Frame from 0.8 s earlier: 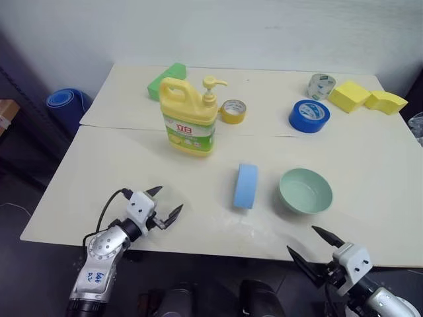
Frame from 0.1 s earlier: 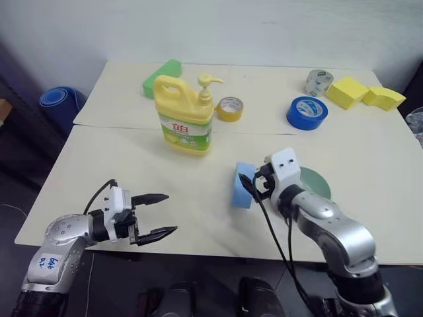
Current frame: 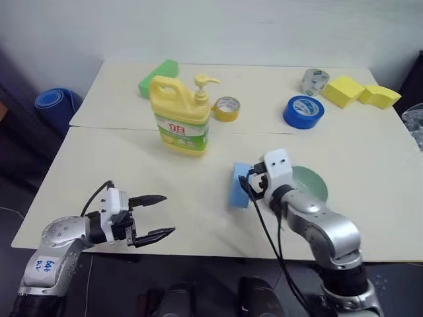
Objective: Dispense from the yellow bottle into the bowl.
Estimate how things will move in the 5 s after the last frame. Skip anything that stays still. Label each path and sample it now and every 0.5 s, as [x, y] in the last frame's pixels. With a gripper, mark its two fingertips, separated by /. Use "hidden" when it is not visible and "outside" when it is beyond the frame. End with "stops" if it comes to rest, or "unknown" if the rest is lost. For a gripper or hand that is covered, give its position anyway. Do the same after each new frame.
light blue foam block: [241, 186] [235, 175] [230, 165] [308, 158] [361, 179] [382, 188] hidden hidden hidden [364, 176] [365, 178]
green bowl: [301, 188] [299, 188] [297, 187] [302, 189] [303, 189] [298, 179] [284, 154] [270, 128] [240, 104] [222, 94] [220, 89]
yellow bottle pump head: [205, 81] [203, 81] [200, 81] [207, 80] [210, 80] [211, 80] [210, 80] [210, 80] [198, 80] [191, 81] [194, 84]
left gripper: [167, 197]/[176, 228] [171, 194]/[180, 225] [174, 191]/[184, 222] [182, 187]/[191, 218] [188, 188]/[195, 220] [188, 170]/[196, 200] [185, 123]/[196, 148] [182, 76]/[196, 96] [198, 54]/[205, 62] [203, 57]/[205, 59] [201, 61]/[204, 63]
right gripper: [238, 176]/[255, 169] [229, 174]/[248, 166] [221, 172]/[241, 164] [264, 169]/[283, 156] [274, 196]/[292, 175] [267, 199]/[283, 181] [259, 175]/[270, 162] [251, 151]/[256, 144] [223, 127]/[229, 120] [208, 116]/[213, 108] [204, 109]/[211, 101]

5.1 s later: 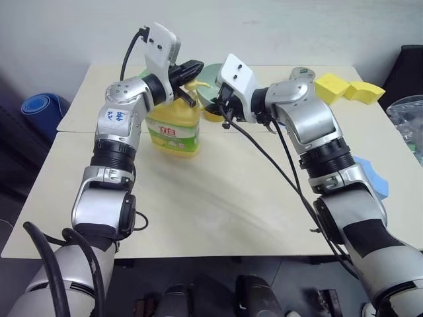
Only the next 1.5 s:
green bowl: [220, 89] [220, 93] [253, 105] [271, 156]
left gripper: [202, 62]/[204, 64] [201, 67]/[203, 69] [193, 62]/[196, 65] [186, 137]/[187, 140]
right gripper: [204, 108]/[211, 100] [204, 112]/[210, 104] [237, 124]/[243, 117] [254, 173]/[259, 167]

